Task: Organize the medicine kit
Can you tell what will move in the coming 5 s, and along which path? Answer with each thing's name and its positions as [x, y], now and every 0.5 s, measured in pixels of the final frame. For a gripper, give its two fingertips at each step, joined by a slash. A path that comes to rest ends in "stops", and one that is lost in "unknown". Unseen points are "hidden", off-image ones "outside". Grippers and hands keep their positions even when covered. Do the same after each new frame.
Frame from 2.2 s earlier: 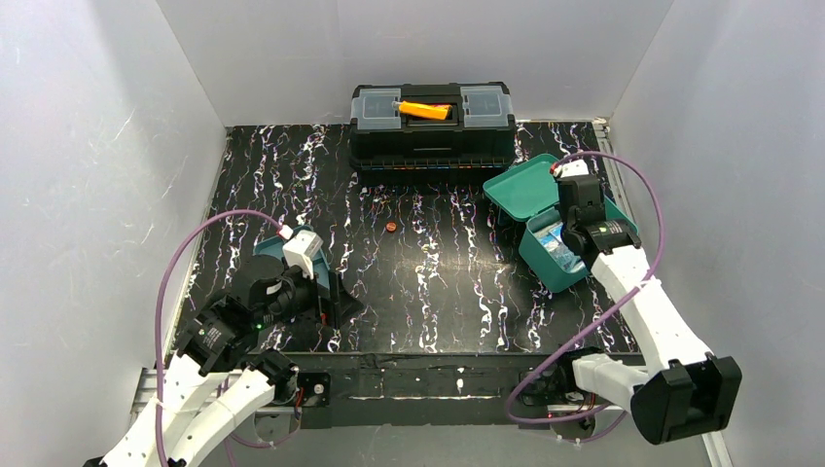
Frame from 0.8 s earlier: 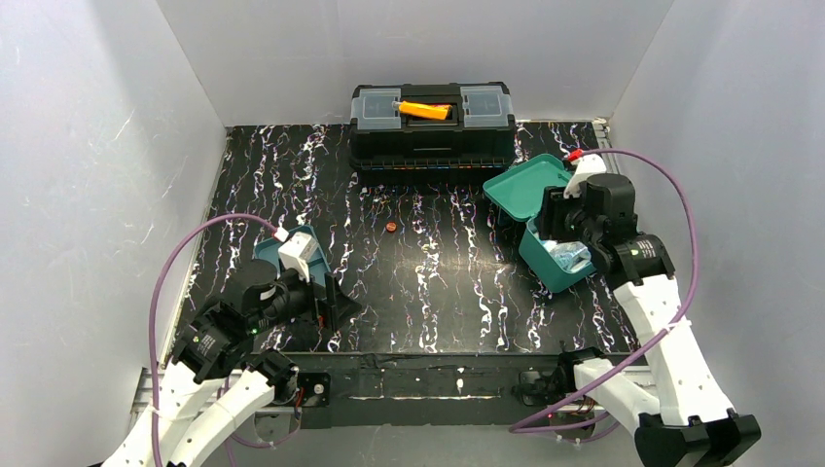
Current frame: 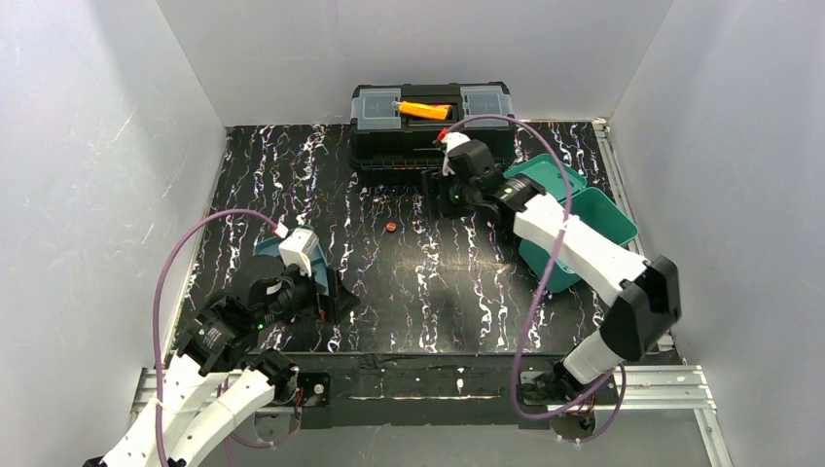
blue divided tray: [294, 272] [294, 272] [295, 272] [297, 272] [301, 271] [314, 275] [342, 285] [366, 292] [382, 295] stops
white medicine bottle: hidden hidden hidden [278, 292] [283, 289] [296, 291] [322, 301] [348, 308] [367, 311] stops
robot's left gripper: [328, 285]/[359, 298] [314, 285]/[350, 289] [322, 288]/[355, 284] [324, 282]/[347, 275] [338, 284]/[341, 283] [353, 291]/[353, 291] [385, 315]/[385, 315] [413, 324]/[419, 325] [403, 292]/[431, 297] [334, 276]/[372, 286] [316, 284]/[352, 297]
robot's right gripper: [423, 210]/[449, 203] [386, 221]/[412, 214] [402, 241]/[427, 235] [416, 254]/[441, 246] [418, 259]/[442, 251] [422, 261]/[446, 252] [440, 260]/[469, 252] [460, 254]/[492, 250] [450, 247]/[482, 243] [409, 225]/[440, 221] [379, 215]/[409, 212]

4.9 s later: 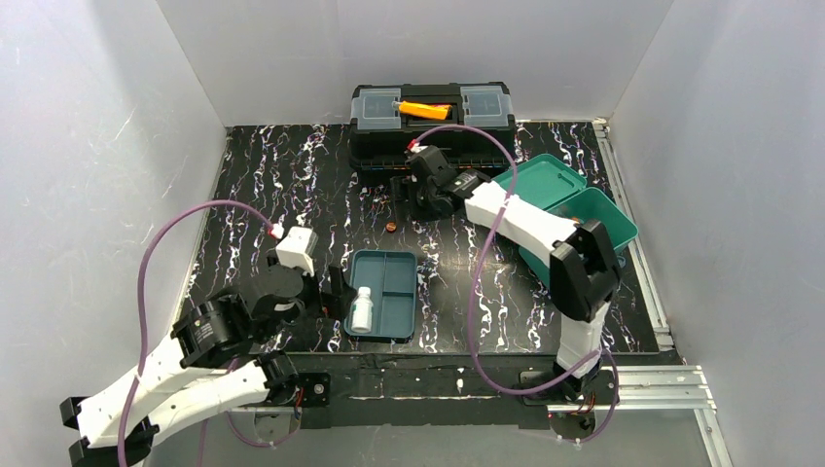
small round red tin: [391, 228] [391, 228] [391, 228] [391, 228] hidden hidden hidden hidden hidden hidden [398, 275]
robot's left gripper: [318, 279]/[356, 290] [322, 287]/[357, 302] [327, 291]/[361, 308] [326, 290]/[360, 308] [326, 290]/[360, 308] [326, 290]/[360, 308] [325, 289]/[359, 306] stops
robot's right gripper: [394, 219]/[425, 216] [375, 221]/[402, 218] [378, 228]/[402, 224] [379, 227]/[398, 224] [383, 227]/[396, 225] [385, 229]/[394, 226] [387, 222]/[396, 219] [393, 240]/[402, 237] [392, 263]/[401, 260] [393, 274]/[401, 271] [385, 272]/[407, 266]

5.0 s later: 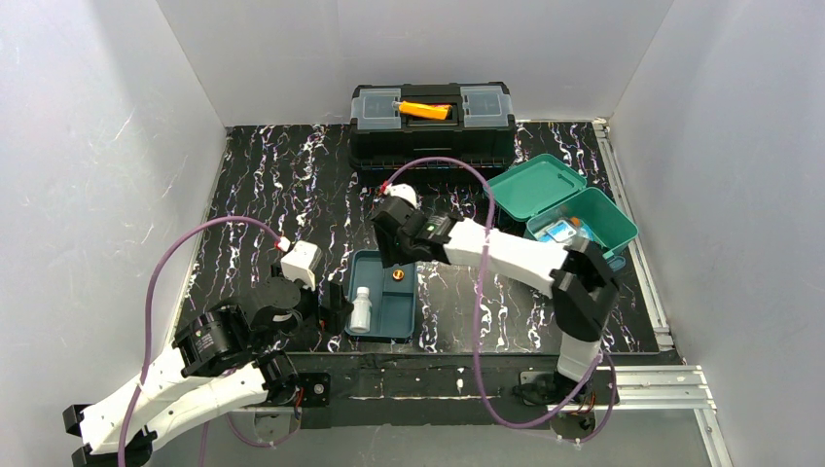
teal medicine box with hinged lid: [561, 222] [561, 222] [561, 222] [561, 222] [562, 228] [545, 238] [496, 242] [461, 244] stops
blue and white medicine packets: [566, 244] [566, 244] [566, 244] [566, 244] [565, 252] [553, 266] [521, 270] [489, 267] [484, 265] stops
robot's left gripper: [318, 289]/[353, 304] [318, 288]/[353, 304] [318, 289]/[354, 304] [318, 289]/[354, 304] [318, 289]/[354, 305] [319, 289]/[354, 305] [319, 289]/[354, 305] [318, 288]/[354, 305] [317, 288]/[352, 304] [308, 286]/[344, 300] [294, 286]/[331, 296]
robot's right gripper: [386, 257]/[411, 251] [448, 248]/[484, 242] [518, 231]/[555, 234] [523, 238]/[553, 239] [529, 244]/[532, 244] [508, 255]/[508, 255] [468, 274]/[468, 274] [453, 281]/[458, 271] [434, 281]/[441, 259] [401, 301]/[404, 279] [366, 300]/[382, 283]

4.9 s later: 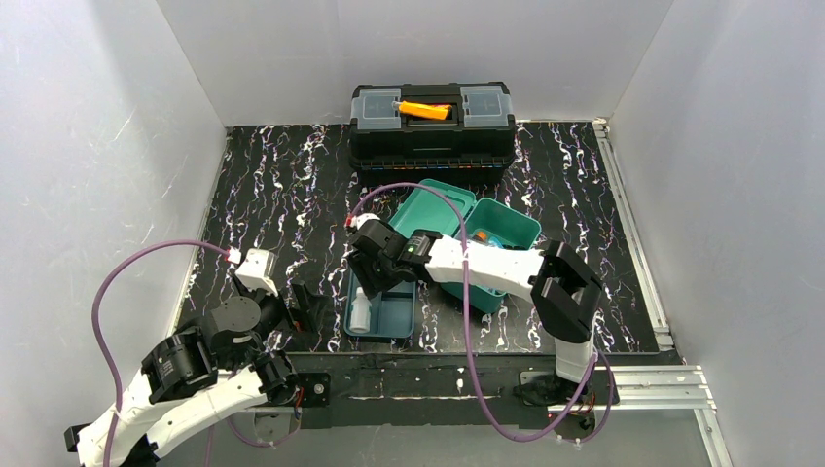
blue divided tray: [382, 295] [382, 295] [382, 295] [383, 294] [381, 296] [373, 312] [386, 305] [411, 286] [460, 246] [487, 249] [490, 249]
white medicine bottle: [361, 310] [361, 310] [361, 310] [365, 311] [363, 315] [363, 334] [379, 330] [402, 311] [441, 267] [460, 255] [464, 254]
robot's left gripper: [291, 286]/[328, 296] [290, 288]/[327, 297] [290, 288]/[327, 297] [290, 288]/[327, 297] [290, 288]/[327, 297] [287, 287]/[324, 294] [264, 289]/[301, 290] stops
robot's right gripper: [364, 291]/[384, 279] [368, 293]/[388, 289] [374, 298]/[392, 297] [382, 299]/[384, 299] [380, 301]/[380, 301] [370, 323]/[370, 323] [377, 317]/[377, 317] [420, 283]/[420, 283] [474, 247]/[474, 247] [492, 243]/[492, 243] [493, 236]/[493, 236]

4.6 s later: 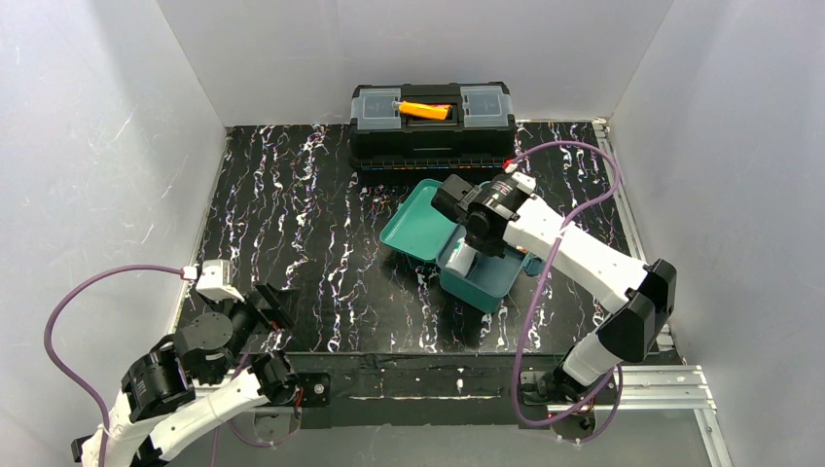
robot's right gripper: [490, 245]/[490, 245] [494, 238]/[494, 238] [491, 240]/[491, 240] [490, 247]/[490, 247] [489, 248]/[489, 248] [490, 248]/[490, 248] [487, 250]/[487, 250] [485, 255]/[485, 255] [483, 258]/[484, 259] [477, 259]/[487, 264] [500, 227]/[517, 233]

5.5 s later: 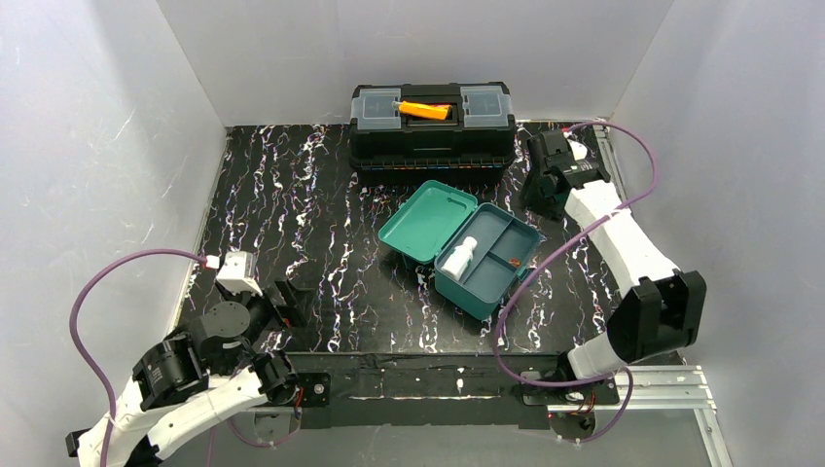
teal medicine box with hinged lid: [459, 249] [455, 254] [441, 270] [422, 279] [408, 283] [402, 285] [398, 287] [403, 290] [415, 294] stops
blue divided tray: [487, 254] [480, 262] [456, 286] [429, 299] [413, 304] [407, 305] [399, 308] [399, 311] [407, 315] stops
white medicine bottle: [459, 259] [451, 266] [425, 277] [399, 285] [383, 289] [375, 290] [371, 290] [377, 290] [389, 289] stops
small round red tin: [514, 262] [505, 273] [473, 303] [442, 321] [423, 328] [414, 331] [405, 334] stops
robot's left gripper: [277, 286]/[315, 290] [278, 285]/[316, 290] [289, 288]/[328, 293] [316, 303]/[354, 311] [336, 319]/[373, 327] [339, 325]/[367, 328] [348, 321]/[351, 322] [356, 312]/[356, 312] stops
robot's right gripper: [525, 206]/[547, 216] [512, 226]/[533, 235] [494, 256]/[513, 265] [469, 268]/[489, 276] [456, 277]/[475, 286] [450, 282]/[470, 291] [448, 291]/[467, 299] [464, 286]/[486, 293] [476, 254]/[499, 265] [465, 246]/[489, 263] [453, 234]/[475, 250]

